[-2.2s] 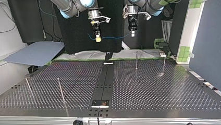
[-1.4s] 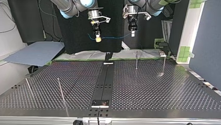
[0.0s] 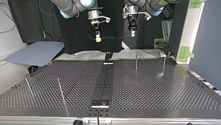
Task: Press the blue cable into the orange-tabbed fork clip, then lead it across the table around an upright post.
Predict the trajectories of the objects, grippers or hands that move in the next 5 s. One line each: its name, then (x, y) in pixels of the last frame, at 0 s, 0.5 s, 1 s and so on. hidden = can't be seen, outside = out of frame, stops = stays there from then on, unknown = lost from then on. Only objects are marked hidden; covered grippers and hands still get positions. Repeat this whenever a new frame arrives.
blue cable: (125, 37) (125, 37) (125, 37) (125, 35) (126, 34) (126, 33) (126, 35) (125, 36) (127, 39) (129, 41) (129, 43)
robot's left gripper: (133, 36) (133, 36) (133, 36) (133, 36) (134, 34) (134, 34) (134, 34) (134, 35) (137, 38) (140, 41) (143, 42)
robot's right gripper: (99, 40) (99, 40) (99, 40) (99, 39) (100, 35) (100, 35) (100, 35) (98, 41) (102, 45) (104, 47) (106, 48)

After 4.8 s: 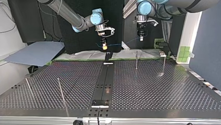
blue cable: (129, 41) (129, 45) (129, 49) (128, 50) (128, 52) (127, 54) (126, 55) (126, 56) (126, 56) (126, 54) (126, 54)
robot's left gripper: (142, 40) (144, 45) (147, 52) (145, 53) (145, 56) (145, 58) (145, 59) (147, 61) (146, 59) (143, 51) (141, 50)
robot's right gripper: (105, 47) (105, 51) (103, 53) (102, 52) (101, 53) (99, 54) (97, 58) stops

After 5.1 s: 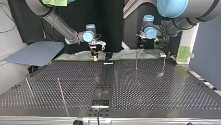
blue cable: (126, 54) (126, 54) (126, 54) (126, 54) (126, 54) (126, 54) (125, 54) (125, 55) (125, 55) (125, 56) (124, 58)
robot's left gripper: (140, 50) (141, 51) (138, 50) (137, 50) (134, 50) (128, 50) (131, 56) (131, 57) (131, 58) stops

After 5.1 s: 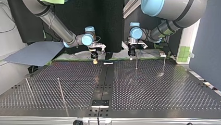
blue cable: (124, 58) (123, 60) (119, 62) (117, 65) (115, 69) (116, 75) (113, 81) (109, 87) (104, 90) (100, 93) (96, 94)
robot's left gripper: (131, 60) (131, 59) (130, 59) (128, 59) (127, 65) (124, 74) (118, 80) (113, 87) (106, 93) (101, 99) (98, 99)
robot's right gripper: (96, 61) (95, 69) (93, 78) (89, 85) (86, 87) (83, 90) (78, 92) (74, 91) (66, 94) (59, 95) (49, 97)

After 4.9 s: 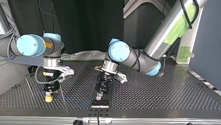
blue cable: (97, 94) (91, 93) (87, 91) (85, 87) (86, 84) (86, 82) (86, 81) (85, 82) (85, 80) stops
robot's left gripper: (99, 99) (91, 99) (88, 94) (87, 90) (87, 88) (86, 85) (88, 83) (89, 80) stops
robot's right gripper: (51, 97) (44, 97) (39, 94) (35, 92) (42, 84) (50, 74) (54, 68) (56, 62) (63, 57) (66, 48) (66, 46)

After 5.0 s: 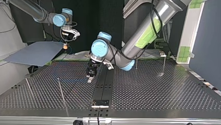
blue cable: (83, 80) (82, 80) (82, 78) (81, 76) (79, 74) (77, 74) (76, 76) (76, 75) (76, 73) (78, 69) (78, 67)
robot's left gripper: (89, 79) (91, 77) (92, 76) (94, 73) (91, 72) (87, 70) (75, 75) (69, 73) (65, 70) stops
robot's right gripper: (66, 46) (64, 47) (61, 45) (63, 41) (68, 39) (69, 40) (73, 41) (74, 39) (69, 36) (60, 36) (56, 41)

